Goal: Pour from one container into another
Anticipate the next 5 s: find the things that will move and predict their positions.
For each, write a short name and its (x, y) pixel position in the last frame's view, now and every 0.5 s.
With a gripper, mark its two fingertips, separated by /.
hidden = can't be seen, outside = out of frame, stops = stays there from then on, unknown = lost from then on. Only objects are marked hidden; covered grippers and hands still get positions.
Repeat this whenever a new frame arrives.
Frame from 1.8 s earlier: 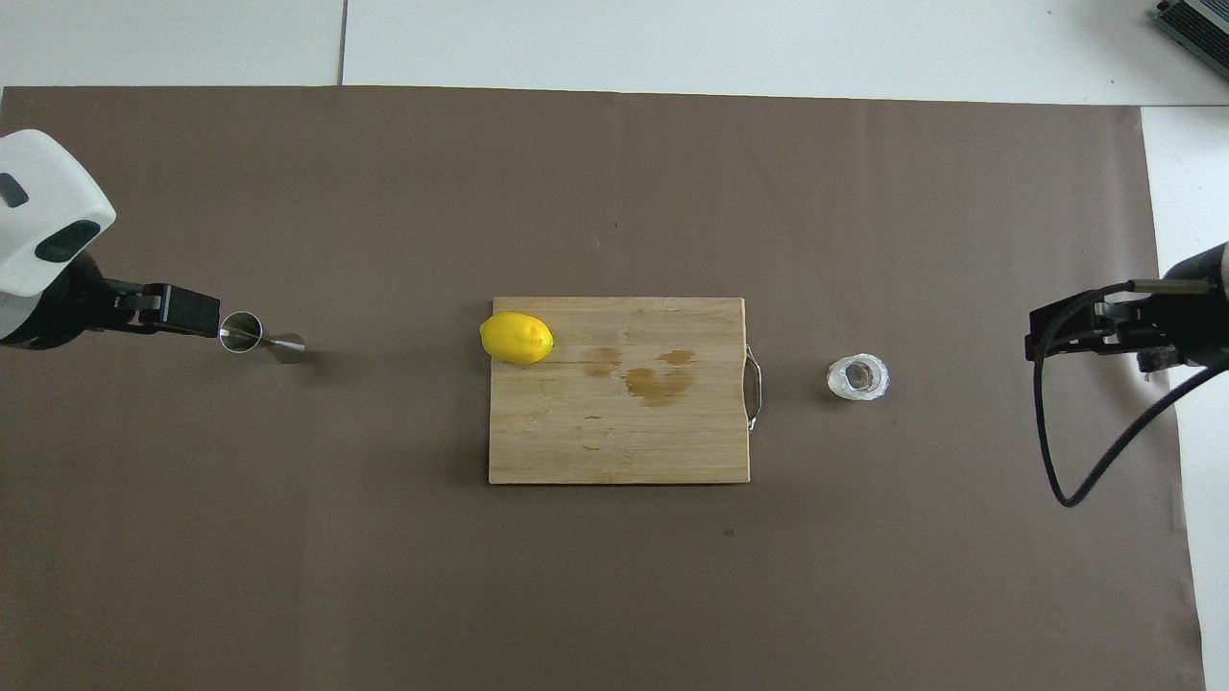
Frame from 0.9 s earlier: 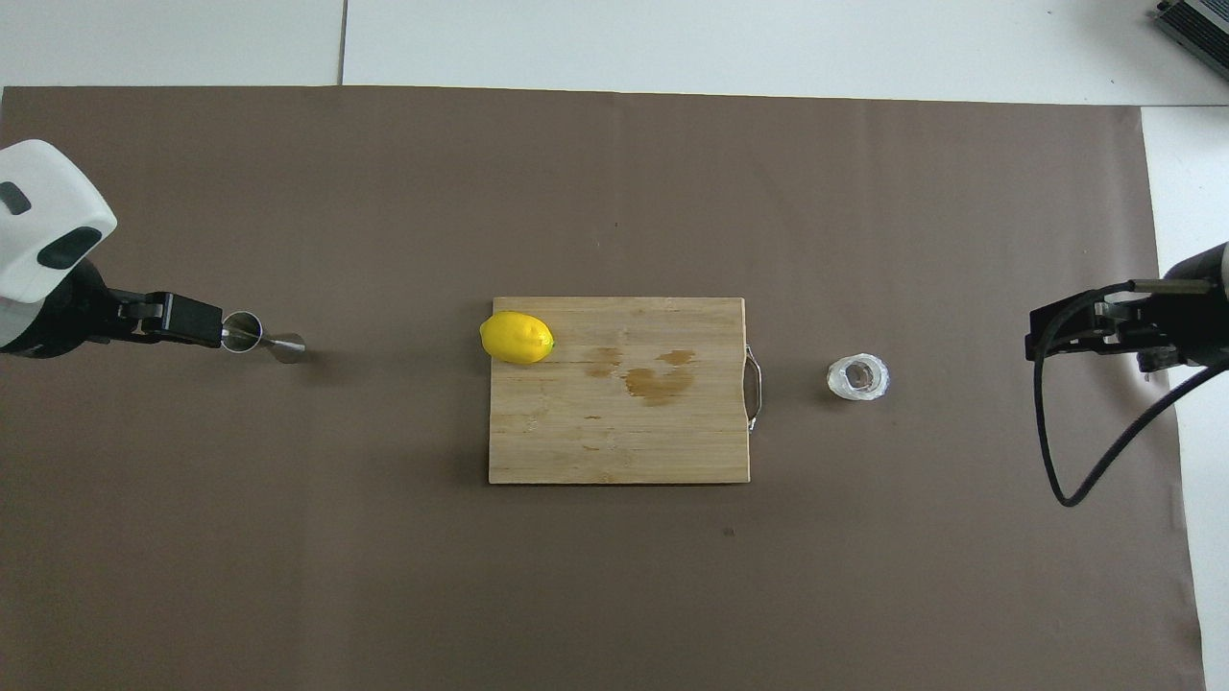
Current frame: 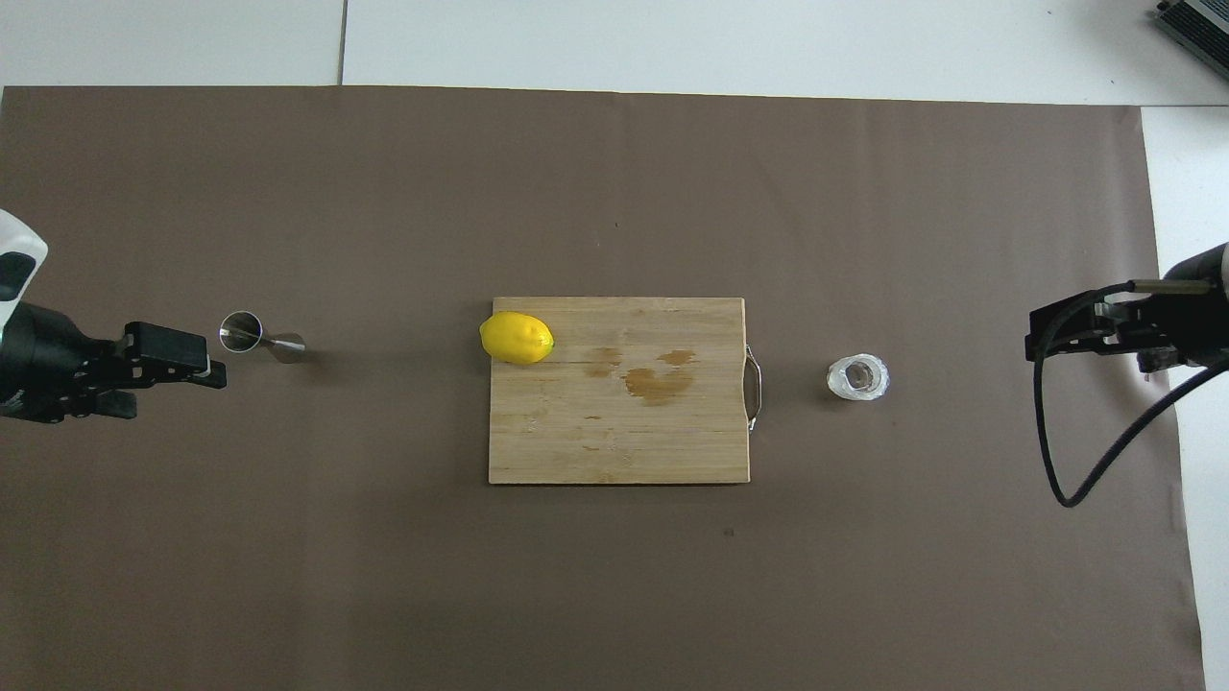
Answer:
robot's left gripper: (216, 374)/(132, 402) (204, 383)/(136, 436) (209, 383)/(155, 453) (204, 358)/(162, 434) (193, 338)/(156, 416) (174, 325)/(154, 402) (184, 308)/(177, 380) (179, 315)/(176, 381) (177, 314)/(174, 384) (190, 311)/(182, 389) (229, 307)/(221, 380)

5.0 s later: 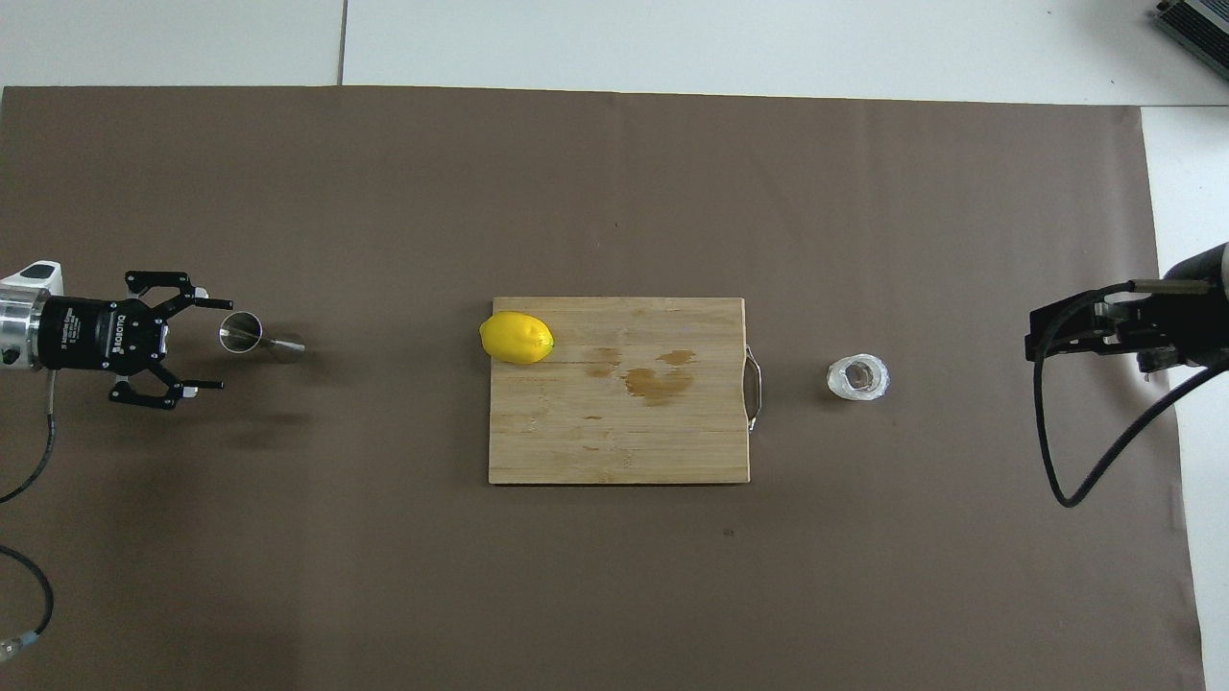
steel jigger: (259, 338) (259, 338) (259, 338) (259, 338) (259, 339) (261, 340) (264, 335) (307, 324) (396, 322) (506, 328) (608, 339)
robot's left gripper: (229, 307)/(221, 381) (236, 304)/(229, 377) (242, 302)/(236, 374) (245, 305)/(240, 371) (249, 313)/(245, 364) (253, 319)/(251, 357) (253, 314)/(250, 352) (289, 301)/(284, 342) (394, 293)/(385, 337) (518, 294)/(510, 339) (608, 312)/(607, 354)

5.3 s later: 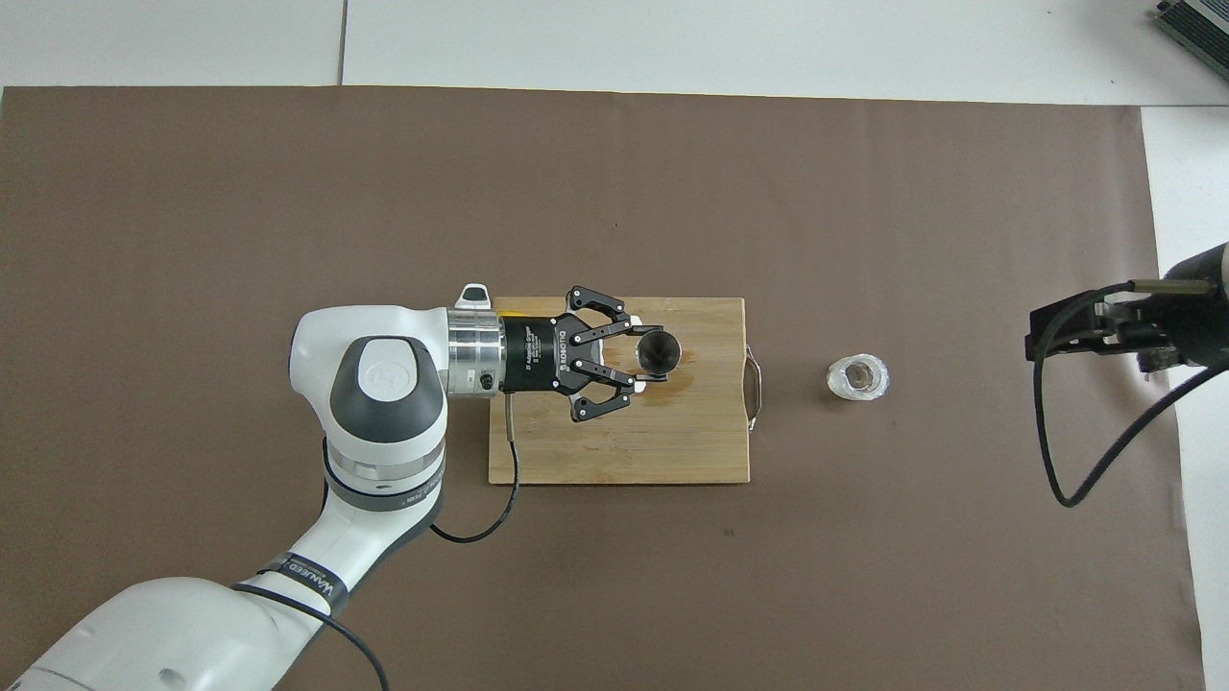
steel jigger: (659, 353) (669, 363) (669, 368) stops
robot's left gripper: (659, 330)/(662, 372) (670, 342)/(674, 383) (666, 338)/(671, 379) (676, 359)/(681, 398) (668, 341)/(677, 410) (650, 321)/(643, 400) (549, 312)/(510, 387) (479, 279)/(421, 342) (374, 258)/(292, 296) (213, 261)/(120, 270) (191, 299)/(94, 308)
robot's right gripper: (1141, 358)/(1035, 348) (1141, 358)/(1035, 348) (1141, 358)/(1035, 348) (1141, 358)/(1035, 348) (1141, 358)/(1035, 348) (1148, 358)/(1041, 346) (1114, 326)/(1014, 331) (1015, 319)/(952, 375) (917, 305)/(906, 377) (877, 327)/(887, 395) (858, 347)/(871, 413)

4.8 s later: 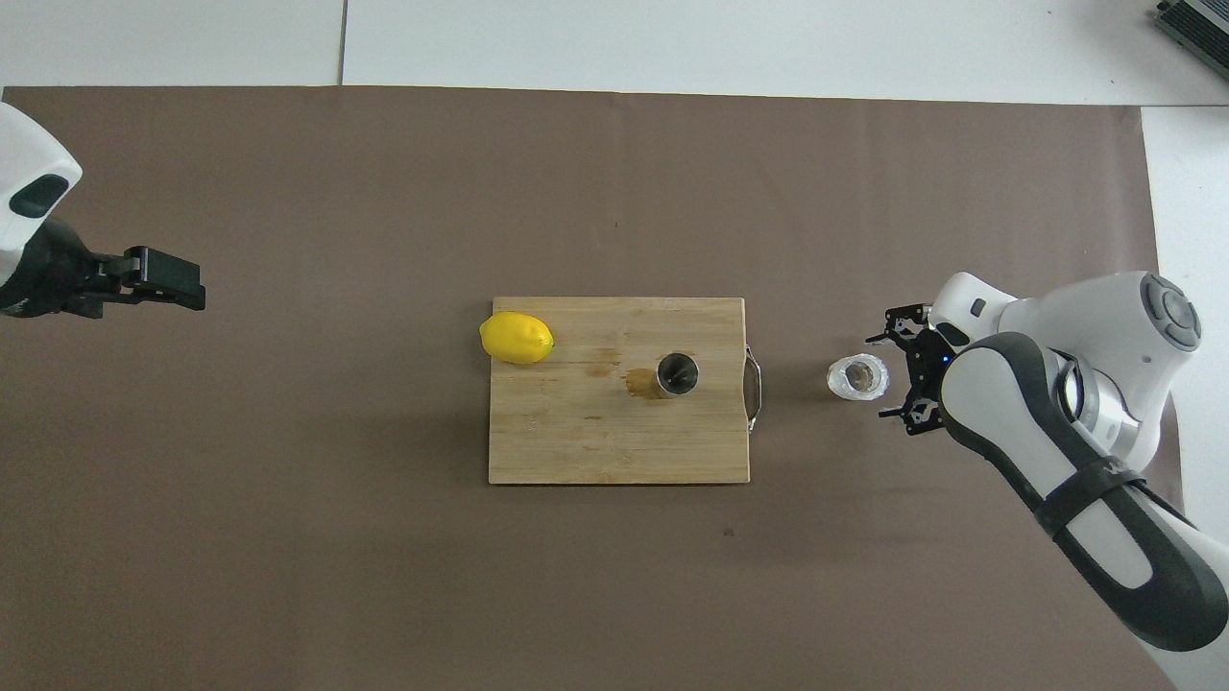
small clear glass: (858, 378) (858, 378) (854, 376) (842, 358) (805, 342) (761, 333) (741, 340) (732, 347) hidden hidden hidden
robot's left gripper: (196, 296)/(99, 305) (171, 339)/(67, 348) (154, 337)/(46, 345) (146, 330)/(34, 335) (171, 332)/(61, 334) (178, 333)/(68, 333) (174, 332)/(64, 334) (167, 332)/(57, 334) stops
robot's right gripper: (873, 342)/(885, 409) (845, 351)/(857, 415) (842, 360)/(847, 396) (834, 346)/(837, 383) (791, 324)/(790, 364) (756, 314)/(755, 355) (740, 320)/(743, 362) (733, 324)/(743, 364) (717, 325)/(734, 364) (723, 323)/(744, 360) (725, 322)/(750, 358)

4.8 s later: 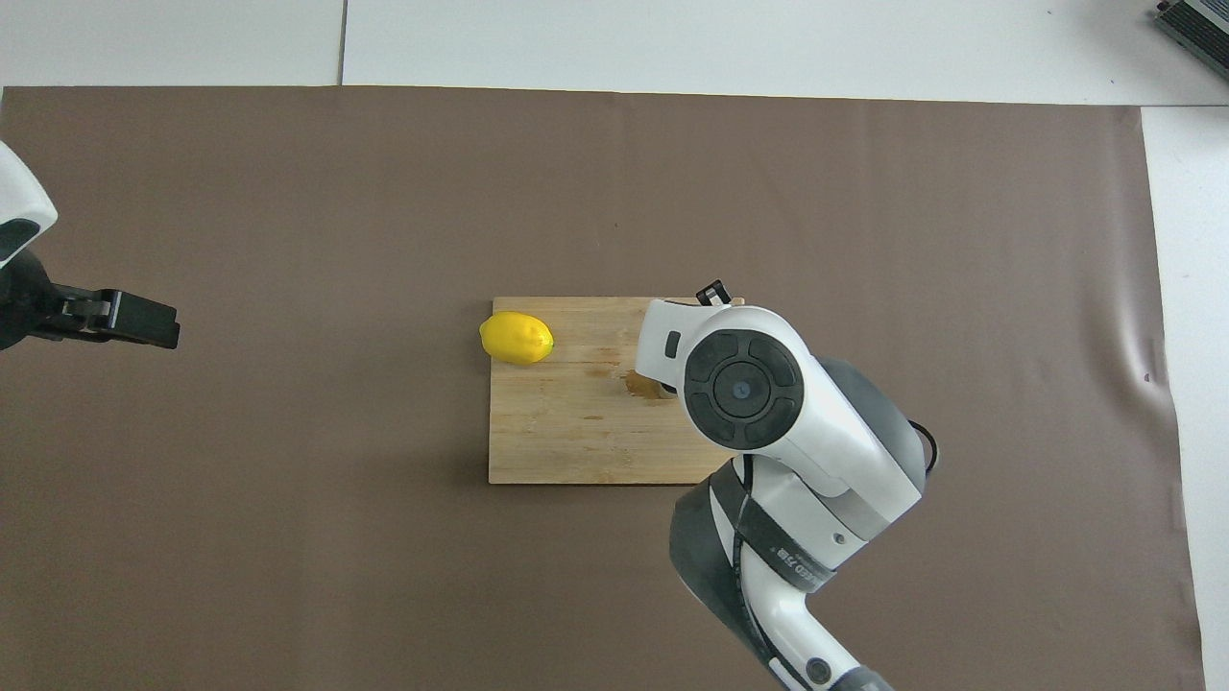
robot's left gripper: (167, 334)/(60, 328) (153, 320)/(45, 319) stops
robot's right gripper: (736, 318)/(759, 355) (712, 323)/(738, 359) (715, 321)/(742, 356) (712, 324)/(740, 358) (706, 329)/(734, 362) (709, 325)/(737, 358) (708, 318)/(736, 353) (703, 322)/(729, 358) (712, 321)/(736, 359) (726, 322)/(747, 362) (756, 330)/(772, 371)

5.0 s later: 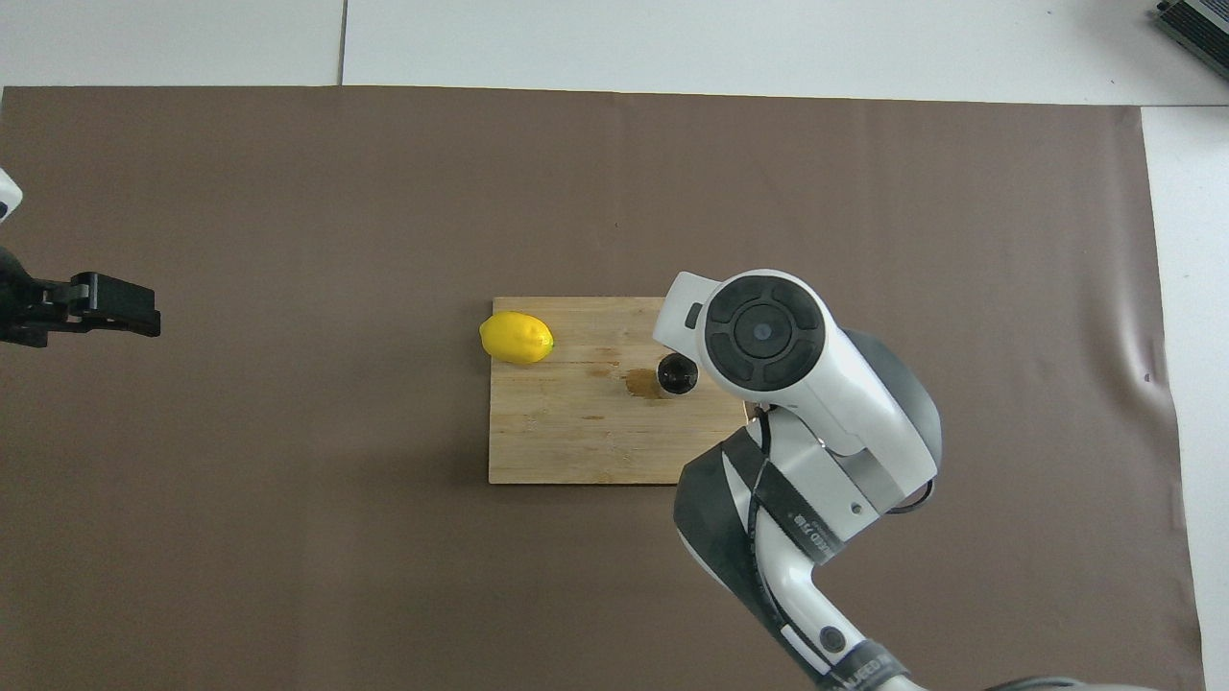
small clear glass: hidden hidden (808, 344) (854, 355) (897, 372) (904, 377) (909, 378) stops
robot's right gripper: (752, 331)/(768, 371) (803, 324)/(814, 365) (829, 326)/(834, 366) (880, 345)/(881, 383) (899, 354)/(900, 391) (902, 350)/(906, 406) (903, 340)/(902, 408) (945, 326)/(917, 399) (1022, 313)/(961, 376) (1080, 311)/(992, 351) (1079, 321)/(977, 320)

